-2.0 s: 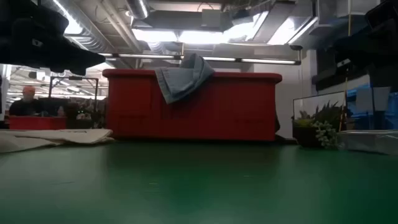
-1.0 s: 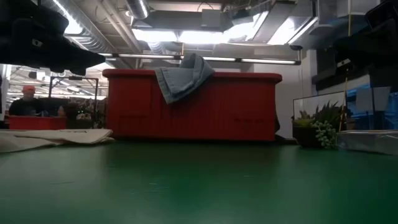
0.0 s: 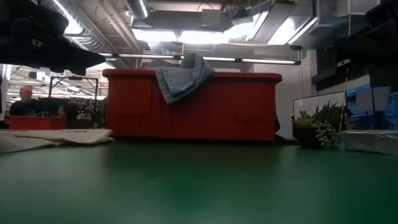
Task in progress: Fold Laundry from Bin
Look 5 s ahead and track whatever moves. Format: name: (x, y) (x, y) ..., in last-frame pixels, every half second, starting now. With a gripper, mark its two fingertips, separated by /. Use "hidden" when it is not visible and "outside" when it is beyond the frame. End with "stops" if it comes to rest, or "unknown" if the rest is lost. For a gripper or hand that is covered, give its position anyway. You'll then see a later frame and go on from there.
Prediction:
light blue jeans: (188, 82) (188, 82) (188, 82) (188, 82) (188, 82) (188, 82) (188, 82) (188, 82) (188, 82) (188, 82) (186, 74)
left gripper: (105, 57)/(105, 60) (108, 50)/(108, 57) (110, 44)/(111, 54) (120, 41)/(120, 51) (142, 47)/(144, 56) (173, 59)/(178, 65) (170, 66)/(172, 87) (170, 66)/(174, 94) (171, 61)/(176, 91) (172, 55)/(178, 86) (171, 32)/(175, 52)
right gripper: (334, 44)/(334, 47) (334, 44)/(334, 47) (334, 44)/(334, 47) (334, 44)/(334, 47) (334, 44)/(334, 47) (334, 44)/(334, 47) (334, 44)/(334, 47) (334, 44)/(334, 47) (334, 44)/(334, 47) (334, 44)/(334, 47) (332, 35)/(332, 38)

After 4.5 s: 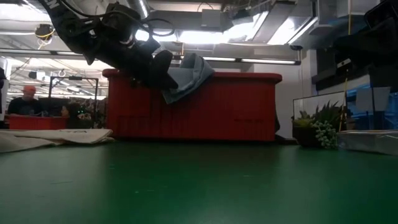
light blue jeans: (188, 82) (186, 74) (183, 66) (188, 64) (194, 63) (197, 62) (196, 62) (196, 62) (197, 62) (200, 61) (203, 59)
left gripper: (172, 55)/(178, 86) (171, 32)/(175, 52) (169, 9)/(173, 17) outside outside outside outside outside outside outside outside
right gripper: (334, 44)/(334, 47) (332, 35)/(332, 38) (331, 25)/(329, 29) (330, 24)/(325, 30) (329, 21)/(320, 32) (322, 6)/(311, 21) (286, 3)/(277, 15) (240, 15)/(231, 37) (232, 40)/(229, 55) outside outside

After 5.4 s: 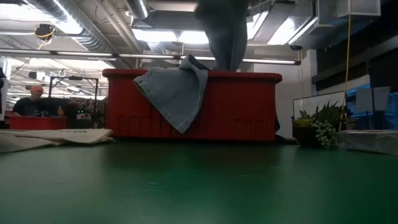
light blue jeans: (205, 58) (215, 57) (229, 52) (226, 45) (204, 46) (179, 54) (197, 101) (206, 114) (208, 114) (204, 113) (201, 112)
right gripper: outside outside outside outside outside outside (234, 19)/(253, 26) (257, 35)/(262, 48) (277, 60)/(278, 70) (280, 73)/(284, 76) (277, 67)/(283, 70)

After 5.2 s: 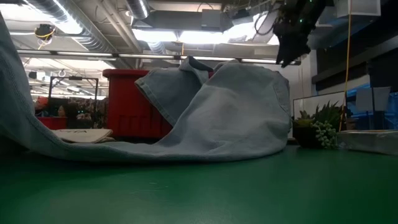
light blue jeans: (201, 112) (201, 112) (201, 112) (201, 112) (201, 112) (201, 112) (201, 112) (199, 110) (203, 105) (225, 100) (241, 96)
right gripper: (277, 63)/(283, 67) (277, 70)/(285, 72) (276, 72)/(285, 75) (275, 73)/(285, 77) (275, 73)/(285, 79) (275, 72)/(282, 75) (275, 72)/(279, 72) (260, 51)/(264, 52) (259, 18)/(262, 18) outside outside

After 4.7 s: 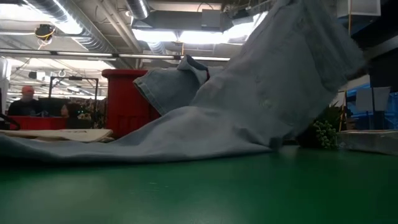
light blue jeans: (238, 96) (244, 96) (250, 96) (255, 96) (255, 96) (255, 96) (255, 96) (255, 96) (249, 106) (245, 112) (245, 112)
left gripper: outside outside outside outside outside outside (106, 4)/(98, 21) (133, 24)/(124, 38) (157, 42)/(146, 53) (152, 70)/(141, 79) (142, 94)/(131, 102)

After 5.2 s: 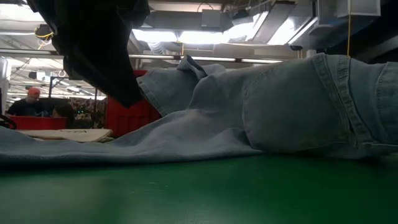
light blue jeans: (245, 112) (245, 112) (245, 112) (245, 112) (244, 112) (243, 112) (245, 110) (247, 110) (246, 113) (239, 120) (233, 126)
left gripper: (140, 99)/(128, 107) (141, 99)/(129, 107) (142, 98)/(130, 105) (142, 98)/(129, 105) (142, 98)/(129, 105) (134, 103)/(122, 110) (91, 134)/(82, 139) (44, 156)/(30, 159) (3, 161)/(0, 163) outside outside
right gripper: outside outside outside outside (392, 90)/(389, 95) (370, 96)/(366, 103) (393, 73)/(391, 78) outside outside outside outside

